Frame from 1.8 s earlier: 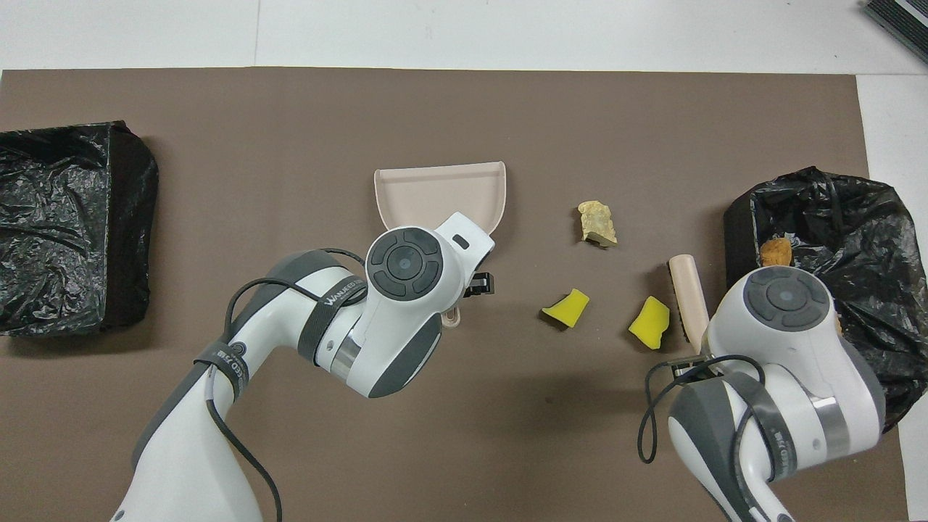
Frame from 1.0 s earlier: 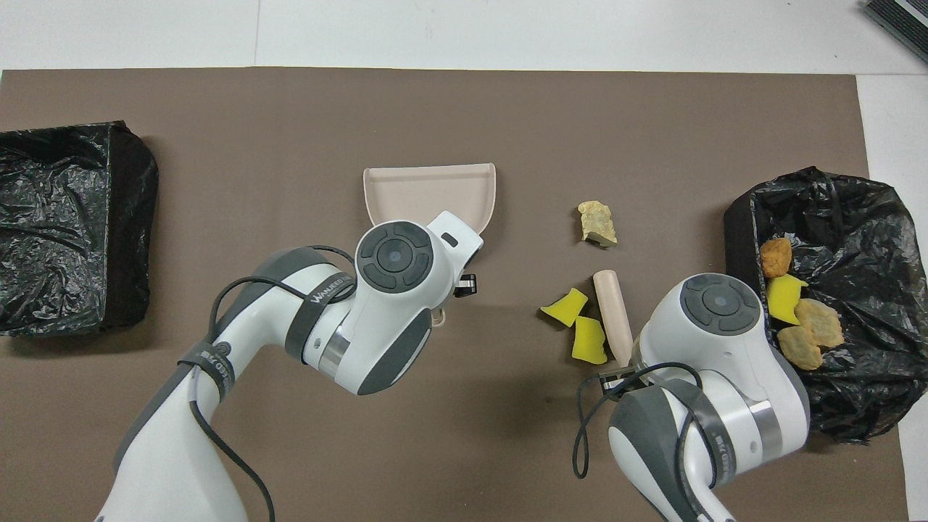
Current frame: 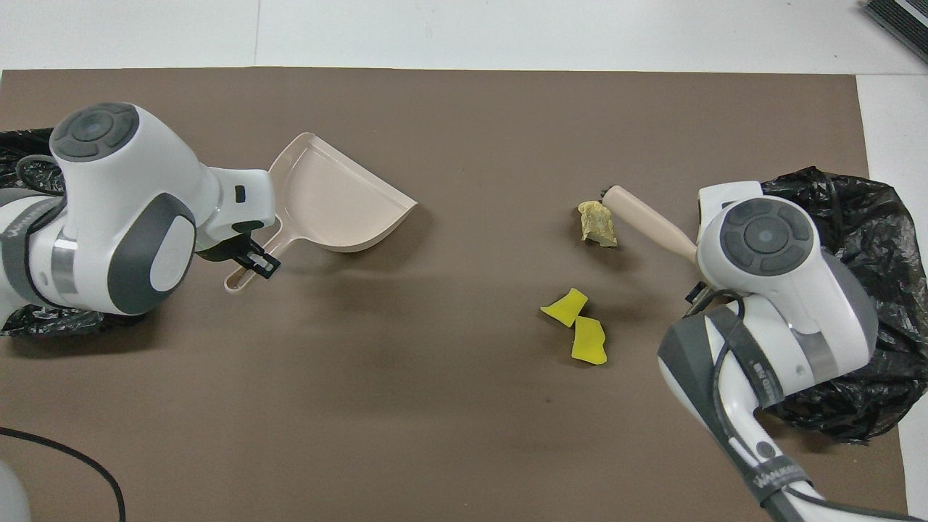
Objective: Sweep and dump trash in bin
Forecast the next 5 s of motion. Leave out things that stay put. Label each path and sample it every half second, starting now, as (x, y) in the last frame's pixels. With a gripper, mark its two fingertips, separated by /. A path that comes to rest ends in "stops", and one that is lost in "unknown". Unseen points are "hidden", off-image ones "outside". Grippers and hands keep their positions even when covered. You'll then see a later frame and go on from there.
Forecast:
beige dustpan: (328, 204) (318, 223) (362, 269) (405, 299) (413, 304) (420, 309) (420, 308) (422, 306) (423, 303) (421, 300) (416, 298)
beige hand brush: (684, 244) (677, 237) (651, 311) (662, 326) (632, 344) (600, 363) (512, 368) (513, 349) (598, 312) (591, 307) (523, 332)
yellow sponge wedge: (566, 306) (566, 306) (554, 318) (546, 328) (543, 327) (537, 326) (454, 323) (422, 307) (422, 303) stops
yellow sponge chunk: (589, 341) (589, 341) (589, 341) (588, 341) (581, 341) (572, 341) (482, 346) (448, 340) (450, 338) (447, 335) (443, 334)
tan food scrap: (596, 223) (596, 223) (572, 276) (565, 287) (565, 287) (562, 287) (484, 291) (466, 291) (483, 291) (484, 291) (470, 297)
robot's left gripper: (267, 268)/(252, 258) (229, 260)/(222, 244) (272, 286)/(270, 268) (322, 316)/(320, 297) (337, 326)/(334, 308) (337, 326)/(334, 307) (336, 326)/(334, 307) (338, 324)/(336, 306) (342, 320)/(339, 302) (341, 318)/(339, 299) (334, 313)/(332, 295)
robot's right gripper: (721, 264)/(711, 277) (706, 247)/(697, 260) (681, 336)/(669, 346) (689, 355)/(675, 360) (700, 388)/(684, 390) (608, 399)/(593, 399) (510, 414)/(496, 413) (496, 404)/(481, 404) (621, 350)/(607, 357) (630, 334)/(617, 341) (529, 365)/(515, 369)

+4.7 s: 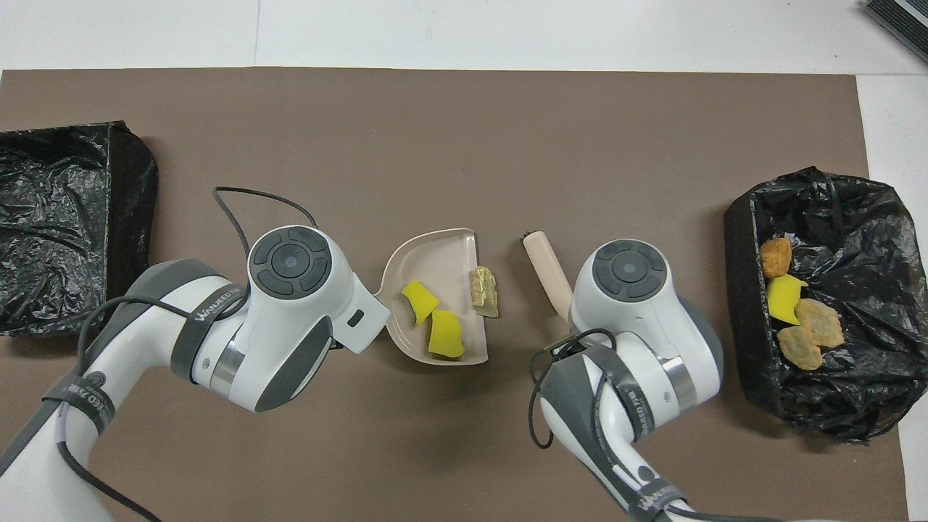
beige dustpan: (419, 299) (415, 297) (411, 293) (393, 283) (366, 274) (310, 263) (228, 244) (131, 238) (41, 232) (6, 235) (3, 236)
beige hand brush: (571, 313) (495, 343) (479, 357) (506, 361) (516, 384) (497, 412) (476, 415) (471, 402) stops
yellow sponge wedge: (419, 300) (416, 299) (404, 294) (386, 281) (360, 270) (305, 258) (223, 240) (126, 237) (29, 229) (0, 234) (3, 222)
yellow sponge chunk: (445, 334) (442, 334) (422, 332) (403, 322) (375, 314) (320, 305) (239, 289) (148, 282) (49, 278) (11, 277) (1, 275)
tan food scrap: (484, 291) (462, 300) (437, 301) (426, 293) (403, 284) (349, 273) (269, 257) (178, 249) (81, 243) (41, 247) (42, 252)
robot's left gripper: (337, 314)/(335, 296) (334, 313)/(332, 294) (333, 306)/(332, 288) (307, 295)/(307, 277) (272, 287)/(272, 268) (216, 275)/(217, 254) (124, 263)/(125, 242) (9, 261)/(10, 240) outside outside outside
robot's right gripper: (589, 346)/(576, 352) (508, 378)/(494, 381) (480, 396)/(466, 398) (520, 402)/(505, 405) (540, 431)/(524, 433) (505, 460)/(489, 461) (489, 465)/(473, 466) (479, 443)/(464, 443) (489, 440)/(453, 442) (536, 379)/(480, 380) (617, 318)/(554, 320)

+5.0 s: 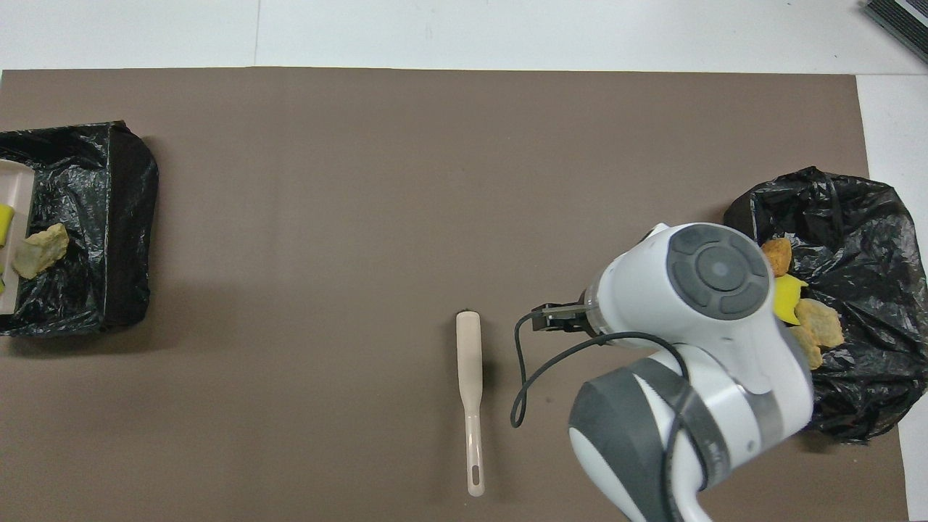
beige dustpan: (3, 236) hidden hidden hidden (32, 207) (139, 205) (247, 201) (347, 184) (423, 185) (458, 206) (464, 210)
yellow sponge wedge: (1, 222) (40, 213) (41, 213) (41, 213) hidden hidden (41, 213) hidden (41, 213) stops
yellow sponge chunk: (0, 276) (31, 254) (32, 254) (32, 254) hidden hidden (32, 254) hidden (32, 254) stops
tan food scrap: (41, 251) (76, 272) (77, 273) (77, 273) (77, 273) (77, 273) (77, 273) hidden (77, 273) stops
robot's left gripper: outside outside outside outside outside (15, 218)/(13, 194) (143, 244)/(133, 225) (289, 254)/(273, 241) (417, 258)/(399, 255) (461, 272)/(443, 271) (449, 268)/(414, 273)
robot's right gripper: (613, 320)/(550, 322) (756, 271)/(684, 269) (871, 279)/(788, 275) (890, 283)/(806, 281) (899, 276)/(815, 273) (895, 283)/(810, 279) (894, 283)/(810, 279) (900, 283)/(816, 279) (890, 284)/(806, 281) (898, 285)/(815, 280) (899, 285)/(815, 280)

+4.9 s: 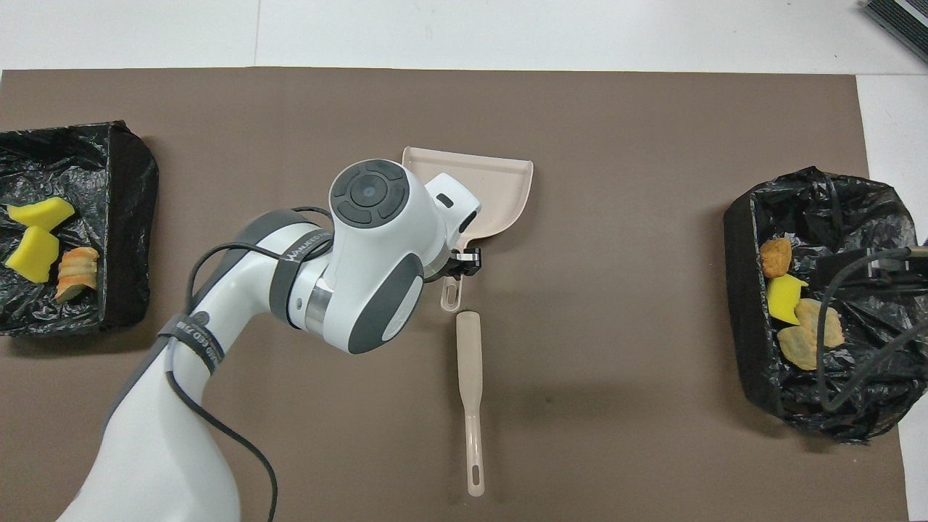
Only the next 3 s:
robot's left gripper: (456, 271)/(428, 273) (377, 236)/(319, 248) (237, 217)/(177, 217) (148, 232)/(83, 225) (112, 259)/(33, 246) stops

